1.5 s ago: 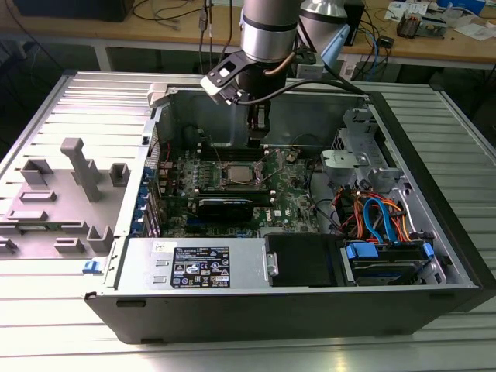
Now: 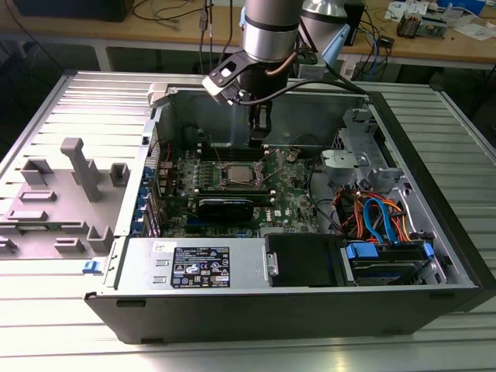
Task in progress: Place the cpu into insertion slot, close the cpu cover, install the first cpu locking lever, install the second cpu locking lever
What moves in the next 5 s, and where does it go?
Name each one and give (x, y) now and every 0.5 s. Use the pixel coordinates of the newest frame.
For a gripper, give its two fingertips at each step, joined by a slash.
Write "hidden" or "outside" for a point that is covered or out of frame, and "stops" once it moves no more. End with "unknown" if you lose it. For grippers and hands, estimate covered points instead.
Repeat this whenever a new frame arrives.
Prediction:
gripper: (254, 147)/(254, 147) (255, 147)/(255, 147) (256, 147)/(256, 147) (256, 147)/(256, 147) (257, 147)/(257, 147) (257, 147)/(257, 147) (259, 147)/(259, 147) (267, 148)/(267, 148) (274, 150)/(274, 150) stops

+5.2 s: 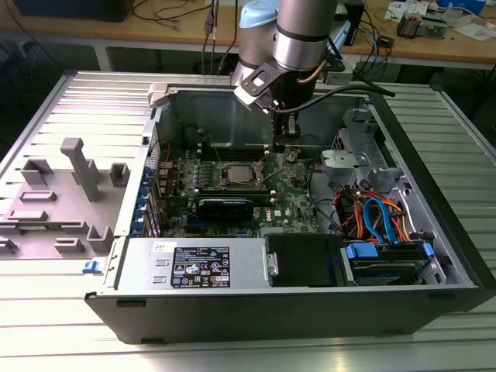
gripper: (277, 151)/(277, 151) (278, 151)/(278, 151) (280, 151)/(280, 151) (284, 152)/(284, 151) (288, 152)/(288, 151) (290, 152)/(290, 152) (292, 154)/(292, 154) (292, 157)/(292, 157) (291, 159)/(291, 159) (290, 160)/(289, 159) (287, 160)/(287, 159)

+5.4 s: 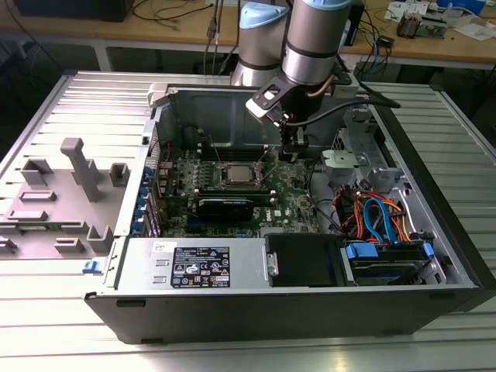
metal CPU socket cover: (267, 165) (266, 165) (266, 165) (266, 165) (265, 164) (263, 164) (260, 163) (259, 162) (257, 162) (251, 165) (241, 173)
gripper: (285, 159)/(285, 159) (284, 159)/(284, 159) (283, 159)/(283, 159) (282, 159)/(282, 159) (280, 159)/(280, 159) (278, 159)/(278, 159) (271, 160)/(271, 159) (269, 160)/(269, 160) (267, 160)/(267, 160) stops

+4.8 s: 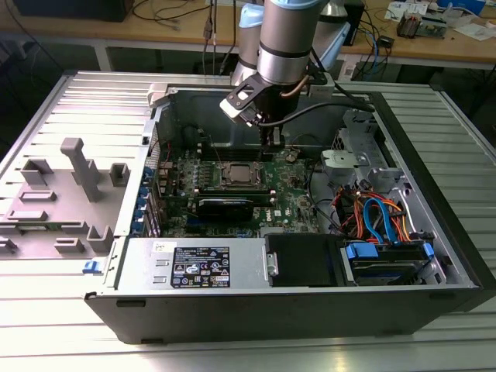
gripper: (265, 160)/(265, 160) (264, 160)/(264, 160) (262, 160)/(262, 160) (261, 160)/(261, 160) (259, 161)/(259, 161) (257, 161)/(257, 161) (255, 163)/(255, 162) (252, 164)/(251, 164) (248, 166)/(248, 166) (243, 166)/(243, 166) (240, 166)/(240, 166)

